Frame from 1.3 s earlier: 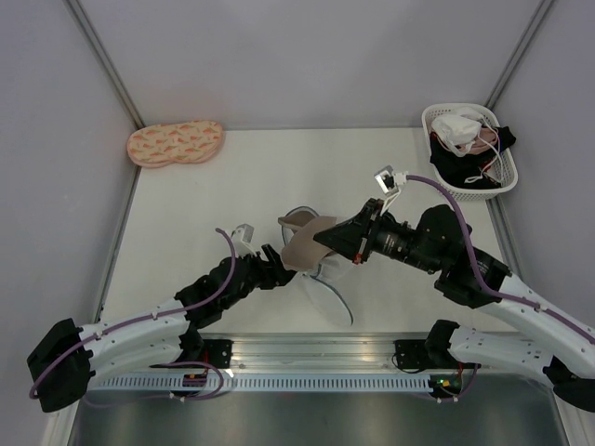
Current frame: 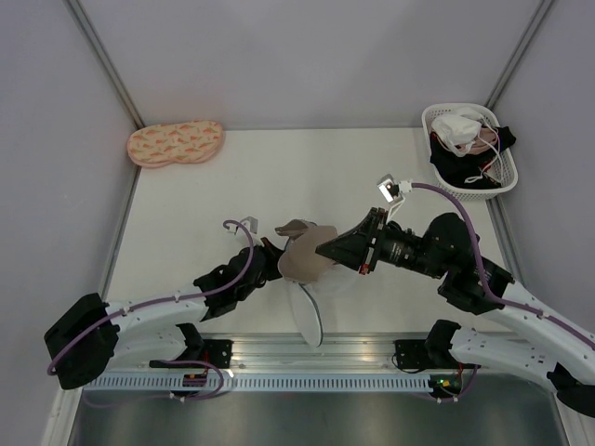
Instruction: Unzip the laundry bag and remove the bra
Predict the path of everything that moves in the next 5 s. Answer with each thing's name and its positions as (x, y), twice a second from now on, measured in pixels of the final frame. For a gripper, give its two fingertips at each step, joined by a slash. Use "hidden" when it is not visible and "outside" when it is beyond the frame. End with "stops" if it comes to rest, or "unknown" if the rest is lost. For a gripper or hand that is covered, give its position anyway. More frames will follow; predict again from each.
beige bra: (306, 252) (333, 202) (382, 150) (459, 149) (473, 147) stops
white mesh laundry bag: (317, 283) (303, 301) (295, 301) (280, 303) (277, 303) (276, 303) (276, 301) (278, 299) (279, 290) (289, 287) (291, 283)
robot's left gripper: (293, 254)/(293, 254) (289, 263)/(289, 263) (280, 264)/(280, 264) (267, 267)/(267, 267) (263, 271)/(263, 271) (261, 273)/(261, 273) (257, 268)/(257, 268) (271, 261)/(271, 261) (265, 240)/(287, 233) (200, 246)/(217, 233) (183, 257)/(199, 243)
robot's right gripper: (317, 247)/(317, 247) (327, 212)/(327, 212) (376, 126)/(376, 126) (473, 104)/(473, 104) (483, 100)/(483, 100) (445, 97)/(469, 114) (355, 159)/(385, 161) (316, 269)/(342, 258) (288, 325)/(311, 305) (244, 348)/(265, 321) (251, 346)/(265, 325)

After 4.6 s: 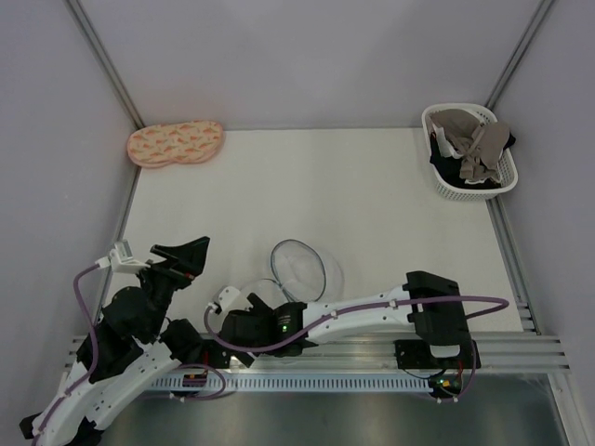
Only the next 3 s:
white mesh laundry bag: (292, 286) (291, 282) (294, 274) (306, 263) (319, 263) (324, 267) (324, 267)
robot's left gripper: (190, 250)/(206, 236) (183, 259)/(200, 245) (182, 260)/(198, 246) (186, 261)/(203, 248) (190, 262)/(206, 250) (202, 263)/(218, 254) (223, 263)/(239, 261)
robot's right gripper: (241, 348)/(261, 322) (254, 339)/(261, 328) (264, 322)/(264, 322) (318, 236)/(318, 236) (335, 251)/(345, 257) (333, 232)/(358, 234) (343, 238)/(368, 233)

